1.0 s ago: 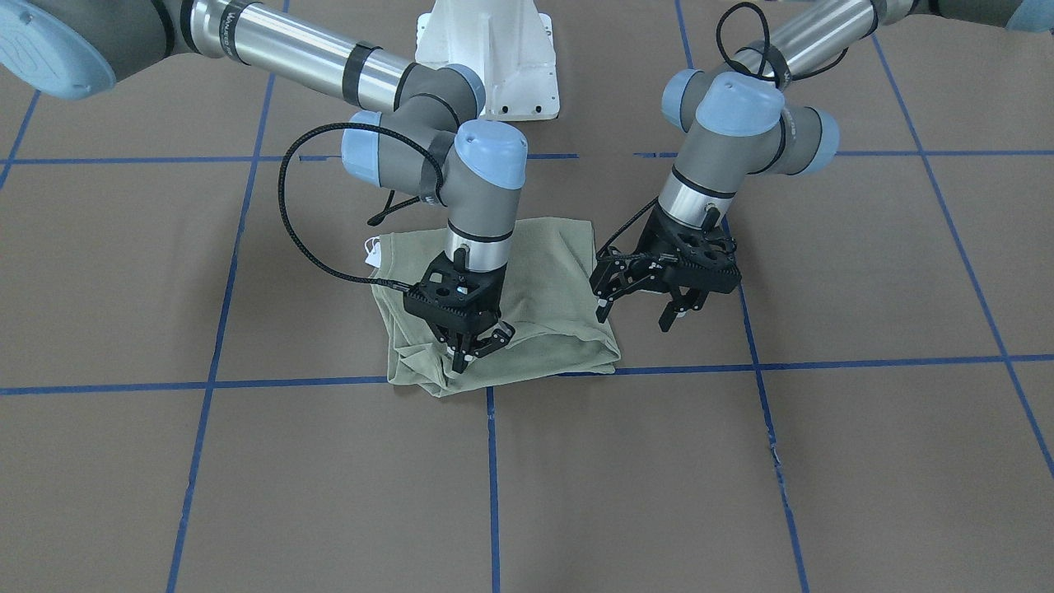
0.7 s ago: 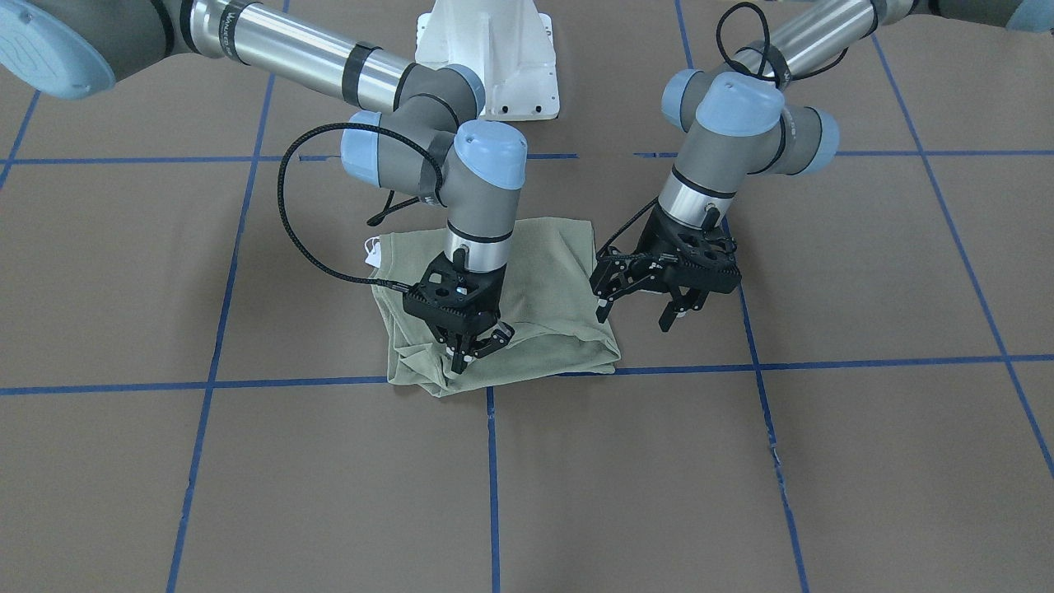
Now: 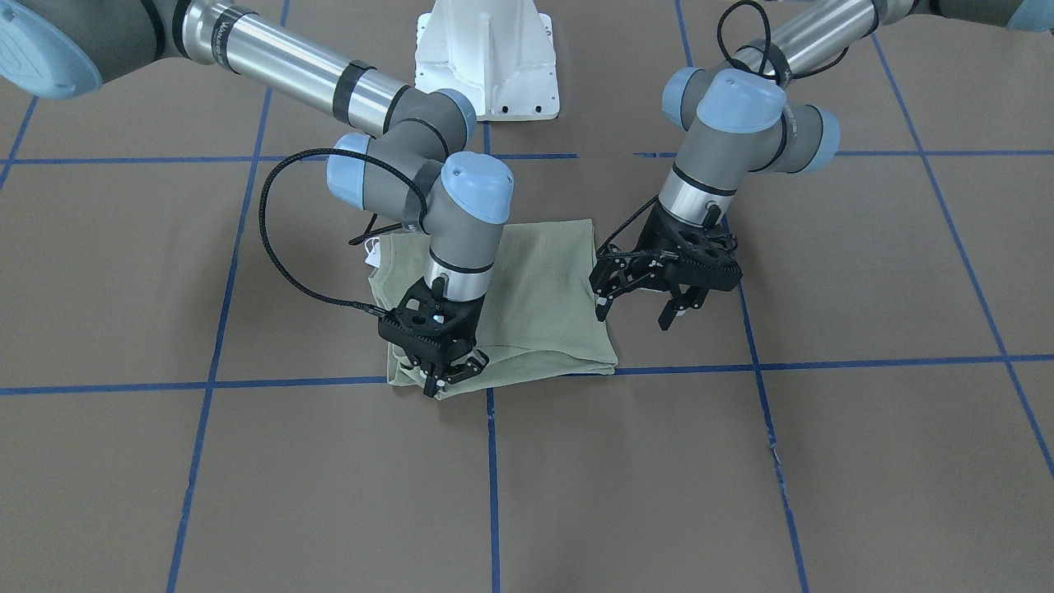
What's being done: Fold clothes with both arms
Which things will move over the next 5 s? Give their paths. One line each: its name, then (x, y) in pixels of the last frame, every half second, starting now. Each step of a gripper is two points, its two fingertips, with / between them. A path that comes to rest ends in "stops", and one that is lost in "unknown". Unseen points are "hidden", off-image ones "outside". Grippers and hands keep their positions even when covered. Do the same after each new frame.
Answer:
robot's left gripper: (659, 327)/(601, 318) (661, 327)/(603, 318) (658, 323)/(601, 314) (716, 298)/(654, 282) (949, 286)/(869, 265) outside outside outside/(1047, 175) outside/(1049, 176) outside outside
robot's right gripper: (429, 395)/(429, 395) (421, 405)/(418, 403) (437, 408)/(386, 396) (325, 400)/(247, 400) (57, 359)/outside outside outside outside stops

